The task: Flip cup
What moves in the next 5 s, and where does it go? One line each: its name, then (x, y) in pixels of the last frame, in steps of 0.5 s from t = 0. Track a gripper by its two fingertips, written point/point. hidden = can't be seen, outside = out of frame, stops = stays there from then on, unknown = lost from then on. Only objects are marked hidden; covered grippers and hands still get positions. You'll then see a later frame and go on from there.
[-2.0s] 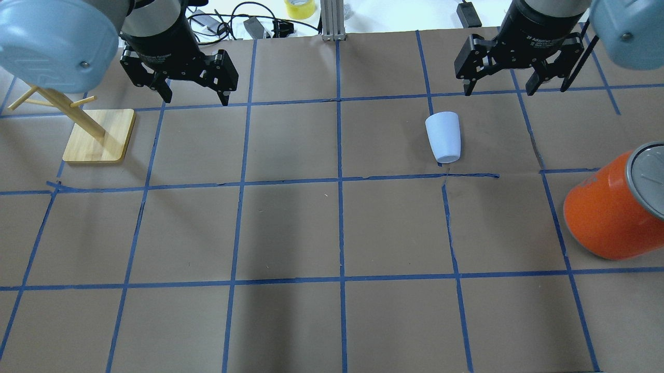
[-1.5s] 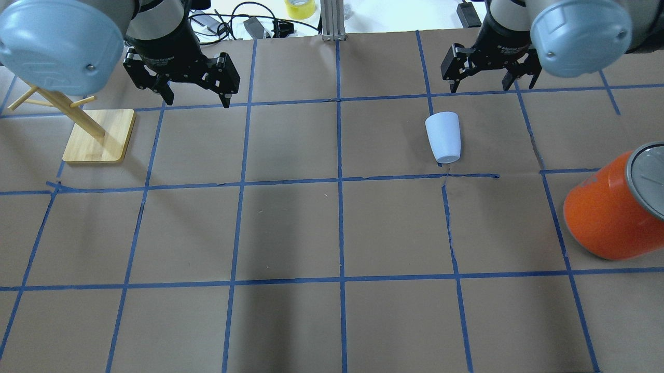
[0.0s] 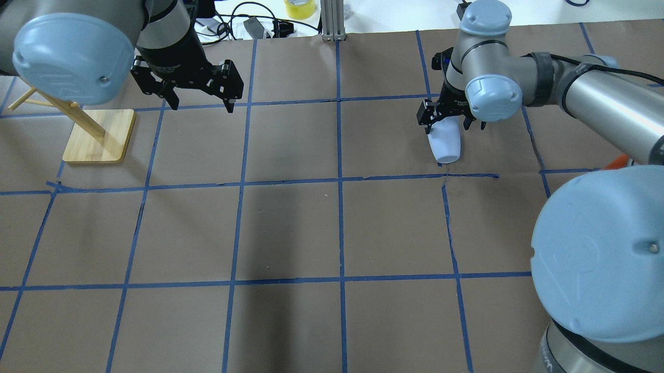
light blue cup: (444, 137) (444, 137) (445, 135) (449, 132) (453, 129) (436, 131) (402, 144) (368, 156) (365, 167) (360, 169) (349, 167)
robot's right gripper: (429, 130)/(463, 127) (427, 130)/(461, 126) (432, 134)/(455, 131) (437, 135)/(449, 133) (444, 124)/(456, 122) (425, 123)/(436, 117) (378, 134)/(387, 126) (350, 161)/(355, 151) (348, 173)/(352, 162) (345, 174)/(348, 163) (336, 177)/(337, 165)

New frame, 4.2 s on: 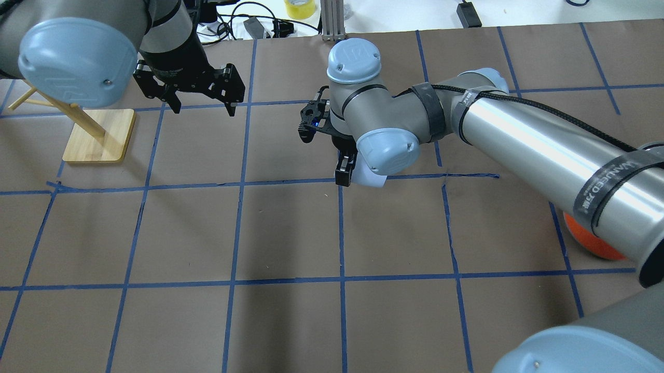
light blue cup: (365, 169) (357, 170) (344, 167) (334, 174) (334, 175) (333, 180) (323, 182) (313, 182) (313, 181) (313, 188) (313, 190)
robot's left gripper: (181, 109)/(231, 112) (182, 111)/(232, 113) (183, 112)/(234, 115) (197, 114)/(247, 119) (196, 108)/(246, 113) (189, 105)/(240, 109) stops
robot's right gripper: (348, 174)/(352, 163) (342, 174)/(344, 163) (332, 174)/(332, 162) (323, 181)/(322, 170) (323, 184)/(321, 173) (320, 189)/(318, 178) (300, 194)/(297, 169) (301, 194)/(297, 162) (312, 178)/(311, 145) (339, 161)/(342, 126) (375, 134)/(389, 99)

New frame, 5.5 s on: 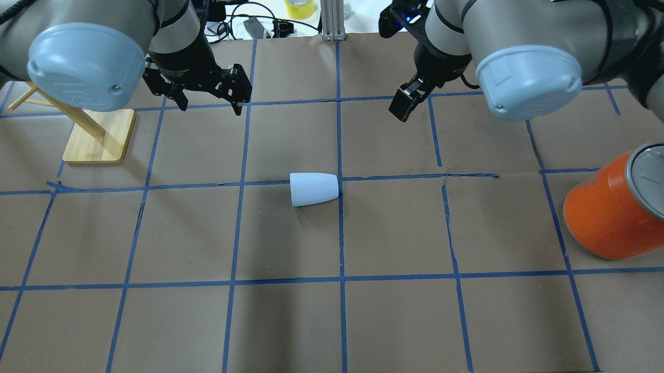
light blue cup: (313, 190) (313, 190) (313, 190) (313, 190) (313, 190) (313, 190) (313, 190) (313, 190) (317, 187) (319, 184) (311, 174)
robot's left gripper: (187, 107)/(238, 111) (198, 114)/(247, 117) (214, 131)/(258, 134) (253, 164)/(290, 163) (257, 169)/(292, 167) (277, 180)/(308, 175) (283, 188)/(314, 181) (291, 190)/(319, 182) (300, 189)/(323, 182) (313, 181)/(322, 178) (317, 177)/(320, 176)
robot's right gripper: (403, 116)/(436, 86) (411, 116)/(454, 96) (427, 111)/(479, 101) (435, 98)/(492, 92) (437, 100)/(495, 95) (435, 102)/(493, 96) (435, 107)/(493, 102) stops

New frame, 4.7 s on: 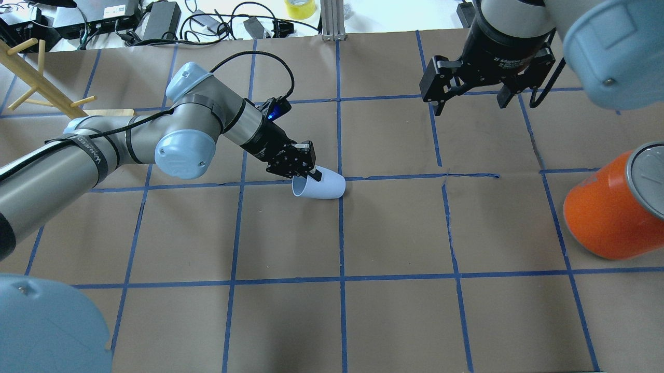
light blue cup: (319, 183) (304, 166) (287, 149) (249, 134) (212, 119) (180, 108) (182, 114) (185, 120) (189, 122) stops
robot's left gripper: (316, 179)/(320, 178) (316, 167)/(318, 166) (293, 141)/(295, 140) (224, 113)/(227, 113) (188, 106)/(191, 106) (191, 106)/(193, 106) (193, 115)/(195, 116) (197, 123)/(199, 123) (196, 123)/(202, 124) (173, 97)/(204, 103) (158, 80)/(204, 86)

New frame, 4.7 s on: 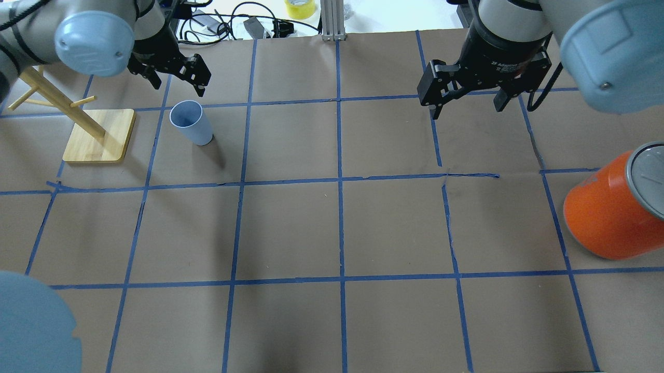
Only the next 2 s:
robot's left gripper: (160, 85)/(201, 92) (161, 89)/(212, 94) (157, 127)/(214, 129) stops
robot's right gripper: (436, 113)/(494, 107) (435, 114)/(492, 108) (429, 108)/(485, 102) (426, 93)/(482, 89) (427, 89)/(483, 85)

